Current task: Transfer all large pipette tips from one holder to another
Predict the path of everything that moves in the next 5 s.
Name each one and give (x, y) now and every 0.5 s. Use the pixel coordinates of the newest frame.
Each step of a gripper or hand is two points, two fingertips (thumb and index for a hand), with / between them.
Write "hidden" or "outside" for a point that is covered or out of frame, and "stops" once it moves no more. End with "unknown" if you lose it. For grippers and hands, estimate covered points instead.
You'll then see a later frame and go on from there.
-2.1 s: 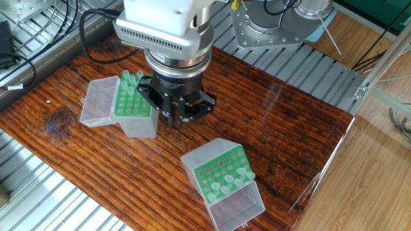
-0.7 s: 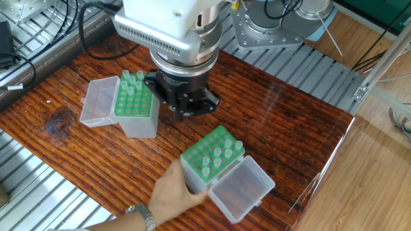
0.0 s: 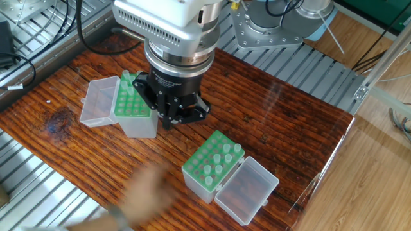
clear tip box with green rack: (123, 105) (123, 105) (118, 101) (105, 92) (99, 91) stops
large clear pipette tip: (127, 92) (127, 92) (124, 90) (112, 83) (103, 80) stops
human hand: (173, 194)/(166, 164) (140, 148)/(144, 137) (142, 140)/(146, 127) (132, 130)/(138, 117) (122, 132)/(127, 119) (134, 146)/(138, 131) (174, 176)/(169, 156) (198, 195)/(188, 172) (146, 208)/(148, 191) outside outside
gripper: (171, 122)/(170, 122) (169, 126)/(169, 126) (173, 131)/(172, 130) (180, 132)/(180, 132) (187, 133)/(187, 132) (193, 132)/(192, 132) (194, 132)/(194, 132) (195, 135)/(194, 135) (204, 132)/(203, 132) (201, 125)/(201, 124) (169, 122)/(168, 122)

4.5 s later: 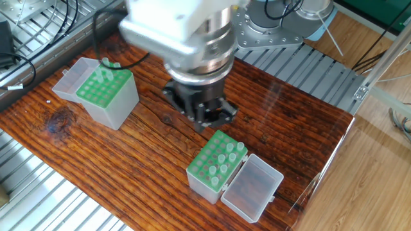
gripper: (204, 124)/(203, 124) (172, 123)/(172, 123) (153, 106)/(152, 106) (148, 89)/(148, 89) (147, 88)/(146, 88) (154, 90)/(153, 90) (161, 100)/(160, 100) (150, 89)/(148, 89) (131, 79)/(127, 78) (134, 77)/(129, 76) (125, 74)/(110, 70)

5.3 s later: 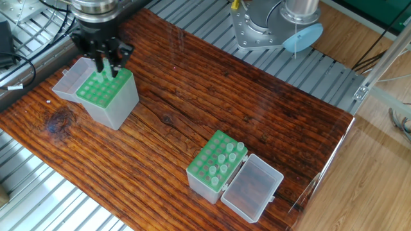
gripper: (117, 76)/(103, 71) (101, 83)/(88, 79) (99, 84)/(87, 79) (106, 83)/(95, 78) (106, 81)/(95, 77) (105, 81)/(94, 76) (106, 81)/(96, 77) (107, 82)/(96, 78) (106, 82)/(96, 79) (105, 83)/(98, 80) (104, 82)/(100, 81)

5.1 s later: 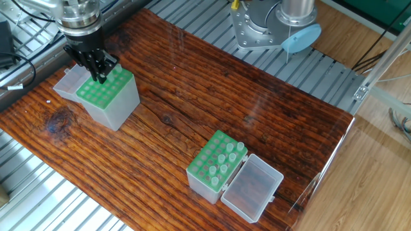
clear tip box with green rack: (100, 91) (101, 92) (102, 92) (103, 92) (106, 96) (108, 98) (109, 99) (112, 98) (113, 97) (110, 97) (110, 99)
large clear pipette tip: (102, 82) (102, 82) (104, 80) (104, 79) (105, 79) (106, 79) (107, 78) (108, 75) (108, 75) (108, 77) (108, 80)
gripper: (104, 82)/(100, 81) (101, 79)/(100, 79) (102, 74)/(102, 74) (102, 70)/(102, 69) (100, 68)/(100, 68) (101, 66)/(101, 66) (104, 64)/(104, 64) (105, 60)/(105, 60) (104, 59)/(104, 58) (105, 61)/(105, 61) (105, 67)/(105, 67)

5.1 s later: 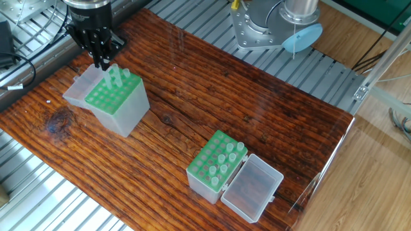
clear tip box with green rack: (110, 99) (112, 101) (112, 102) (112, 103) (111, 105) (109, 109) (109, 111) (111, 110) (112, 107) (112, 103) (112, 102)
large clear pipette tip: (108, 80) (107, 83) (109, 84) (109, 85) (107, 87) (104, 90) (103, 92) (105, 90) (107, 87) (107, 87) (105, 89)
gripper: (105, 68)/(104, 67) (104, 71)/(104, 70) (105, 72)/(105, 72) (106, 74)/(105, 74) (106, 77)/(105, 77) (103, 79)/(102, 79) (100, 81)/(99, 80) (101, 78)/(101, 78) (106, 74)/(105, 74) (107, 74)/(107, 74) (103, 76)/(102, 76)

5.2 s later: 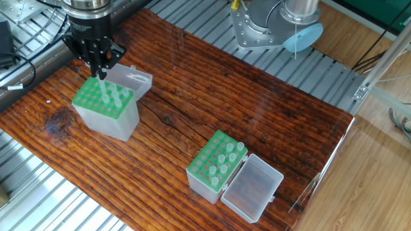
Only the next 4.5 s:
clear tip box with green rack: (112, 102) (111, 104) (110, 105) (109, 107) (107, 111) (106, 114) (106, 113) (109, 111) (112, 109) (114, 108)
large clear pipette tip: (103, 89) (104, 90) (105, 90) (104, 93) (100, 101) (97, 107) (98, 104) (101, 97) (104, 91) (105, 87)
gripper: (102, 77)/(102, 77) (102, 78)/(102, 78) (104, 77)/(103, 77) (102, 82)/(102, 82) (98, 97)/(97, 96) (97, 100)/(97, 100) (97, 94)/(97, 94) (99, 85)/(99, 85) (102, 77)/(101, 77) (103, 70)/(103, 70)

